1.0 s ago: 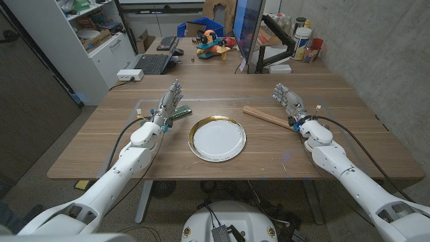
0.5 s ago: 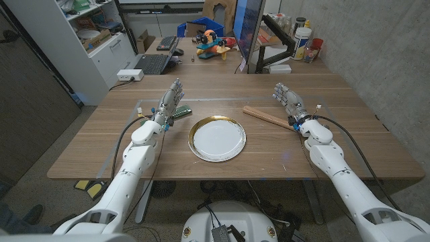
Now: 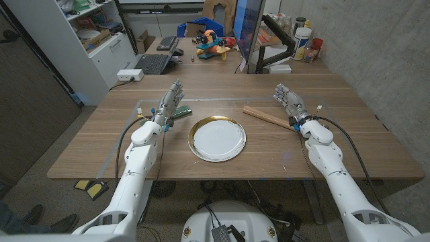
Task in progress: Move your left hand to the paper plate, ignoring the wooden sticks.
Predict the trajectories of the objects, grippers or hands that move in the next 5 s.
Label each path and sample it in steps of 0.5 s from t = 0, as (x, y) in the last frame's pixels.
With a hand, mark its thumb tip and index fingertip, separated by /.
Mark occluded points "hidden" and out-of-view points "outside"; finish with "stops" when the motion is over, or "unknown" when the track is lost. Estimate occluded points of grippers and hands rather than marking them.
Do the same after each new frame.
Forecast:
left robot hand: (180, 85)/(178, 79) (180, 86)/(178, 80) (180, 86)/(178, 80) (180, 87)/(177, 81) (180, 87)/(177, 83) (182, 87)/(180, 84) (184, 87)/(182, 84) (187, 88)/(184, 84) (189, 89)/(185, 83) (192, 91)/(187, 84) (196, 94)/(189, 85)

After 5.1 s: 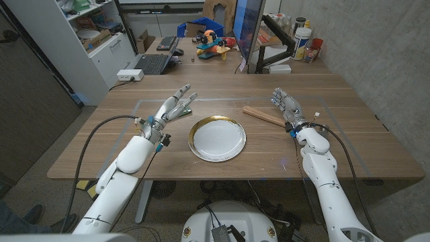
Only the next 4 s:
left robot hand: (197, 94)/(189, 85) (200, 97)/(193, 87) (204, 99)/(196, 87) (207, 101)/(200, 89) (209, 104)/(202, 91) (211, 106)/(204, 94) (213, 110)/(207, 97) (215, 113)/(209, 100) (217, 117)/(211, 104)

